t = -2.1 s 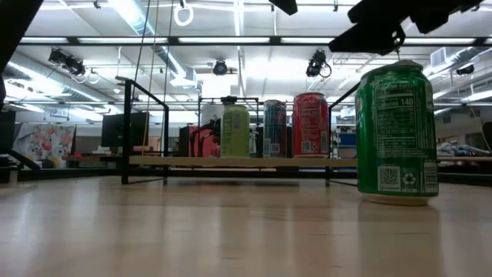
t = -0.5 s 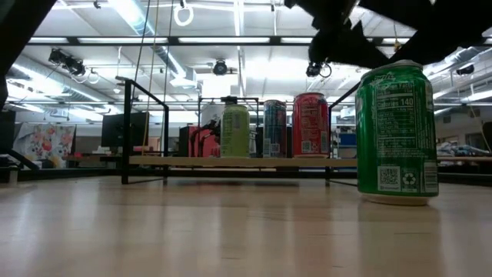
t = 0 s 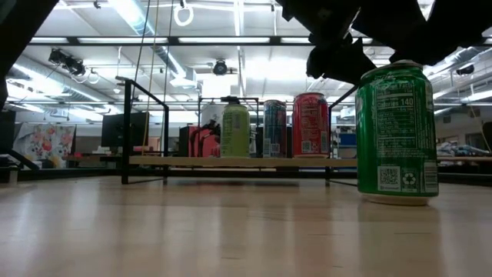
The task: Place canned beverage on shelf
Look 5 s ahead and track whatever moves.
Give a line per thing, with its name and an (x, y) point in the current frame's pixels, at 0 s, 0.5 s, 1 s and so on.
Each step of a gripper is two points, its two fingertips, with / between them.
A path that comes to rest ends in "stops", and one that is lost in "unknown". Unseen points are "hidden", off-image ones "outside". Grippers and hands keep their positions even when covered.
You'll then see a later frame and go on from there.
green soda can: (397, 133) (397, 133) (360, 106) (319, 95) (273, 94) (248, 96) (253, 105) (260, 118) (264, 120) (264, 125) (265, 125)
robot's left gripper: (391, 89)/(438, 58) (391, 111)/(436, 89) (377, 104)/(405, 89) (301, 76)/(310, 68) (270, 87)/(275, 85) (249, 78)/(254, 74) (251, 92)/(260, 82) (262, 105)/(272, 95) (265, 106)/(275, 98) (265, 112)/(275, 105) (266, 112)/(277, 103)
robot's right gripper: (389, 63)/(386, 72) (389, 63)/(386, 73) (390, 63)/(386, 73) (396, 59)/(389, 70) (399, 55)/(391, 69) (406, 45)/(397, 62) (394, 44)/(387, 58) stops

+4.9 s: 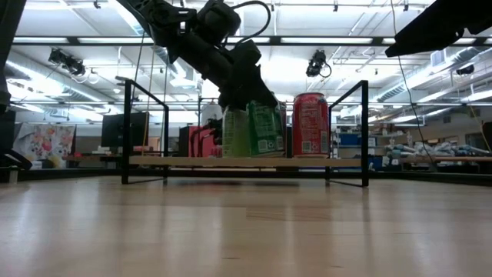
robot's left gripper: (266, 112)/(277, 104) (266, 110)/(278, 101) (262, 83)/(275, 73) (233, 82)/(248, 76) (226, 90)/(241, 84) (222, 115)/(237, 111) (222, 122)/(236, 118) (221, 123)/(235, 119) (223, 104)/(236, 102) (263, 59)/(272, 51) (271, 43)/(282, 19)
robot's right gripper: (394, 42)/(386, 56) (394, 42)/(386, 56) (394, 40)/(385, 55) (394, 40)/(385, 55) (382, 49)/(378, 60) (383, 51)/(378, 62) (383, 51)/(378, 62) (383, 51)/(378, 62) (384, 52)/(379, 62) (390, 48)/(382, 60) (468, 65)/(430, 88)

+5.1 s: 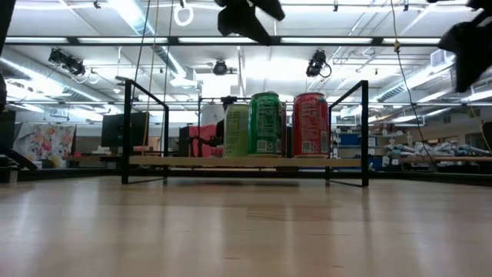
red cola can with black label: hidden hidden hidden hidden hidden (490, 138) (449, 138) (390, 136) (320, 141) (292, 134) (301, 135)
robot's left gripper: (272, 44)/(283, 19) (279, 42)/(287, 19) (292, 28)/(301, 2) (287, 34)/(296, 9) (286, 35)/(295, 9) (274, 42)/(277, 19) (238, 71)/(238, 62) (209, 73)/(200, 71) (195, 82)/(185, 82) (192, 82)/(196, 75) (175, 81)/(178, 69)
robot's right gripper: outside/(456, 94) outside outside outside outside outside (452, 120)/(449, 135) (388, 124)/(390, 137) (318, 129)/(322, 139) (279, 118)/(287, 130) (295, 122)/(300, 135)

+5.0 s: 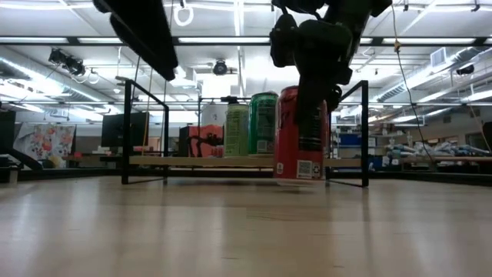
red cola can with black label: (301, 135) (306, 138) (304, 142) (304, 142) (304, 142) (303, 142) (298, 142) (291, 142) (287, 142) (287, 142) (282, 138)
robot's left gripper: (175, 81)/(178, 69) (150, 77)/(142, 65) (168, 68)/(170, 53) (196, 49)/(209, 30) (234, 43)/(258, 23) (280, 82)/(305, 66) (285, 84)/(308, 71) (288, 74)/(311, 61) (295, 87)/(319, 74) (298, 110)/(320, 96) (292, 128)/(310, 120)
robot's right gripper: (295, 122)/(300, 135) (305, 120)/(305, 137) (287, 100)/(293, 118) (325, 77)/(322, 88) (371, 125)/(357, 120) (351, 146)/(343, 146) (329, 128)/(323, 137) (330, 93)/(312, 118) (383, 144)/(356, 149) (385, 143)/(358, 146) (385, 145)/(361, 145)

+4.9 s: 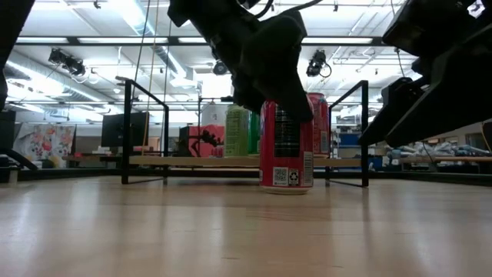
red cola can with black label: (287, 142) (262, 123) (237, 105) (210, 99) (211, 112) (218, 117) (221, 122) stops
robot's left gripper: (292, 128)/(311, 120) (289, 124)/(302, 117) (234, 69)/(234, 60) (224, 90)/(224, 83) (220, 103)/(221, 94) (226, 108)/(227, 100) (233, 115)/(234, 109) (232, 116)/(235, 110) (230, 117)/(234, 109) (232, 97)/(235, 88) (253, 48)/(251, 28)
robot's right gripper: (385, 144)/(360, 145) (385, 146)/(361, 146) (392, 142)/(364, 143) (409, 129)/(370, 137) (405, 123)/(370, 132) (404, 124)/(369, 132) (403, 123)/(369, 131) (403, 122)/(368, 130) (403, 122)/(368, 130) (401, 121)/(367, 130) (448, 117)/(390, 138)

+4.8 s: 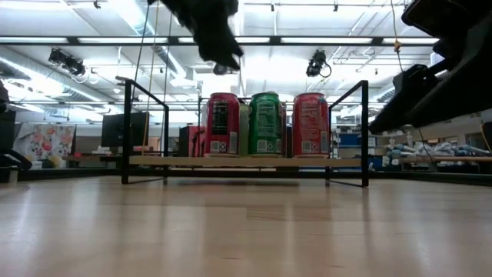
white and pink can: hidden hidden hidden hidden hidden hidden hidden (489, 135) (401, 140) (351, 143) (332, 139)
robot's left gripper: (240, 70)/(242, 56) (260, 17)/outside (252, 20)/outside (246, 66)/(231, 45) (247, 68)/(233, 48) (247, 67)/(233, 47) (247, 68)/(232, 47) (245, 68)/(231, 47) (228, 80)/(225, 53) (234, 63)/(239, 33) (239, 57)/(245, 22)
robot's right gripper: (405, 124)/(369, 132) outside/(424, 109) outside outside outside outside outside outside (384, 121)/(385, 132) (337, 124)/(349, 133) (321, 109)/(331, 126)

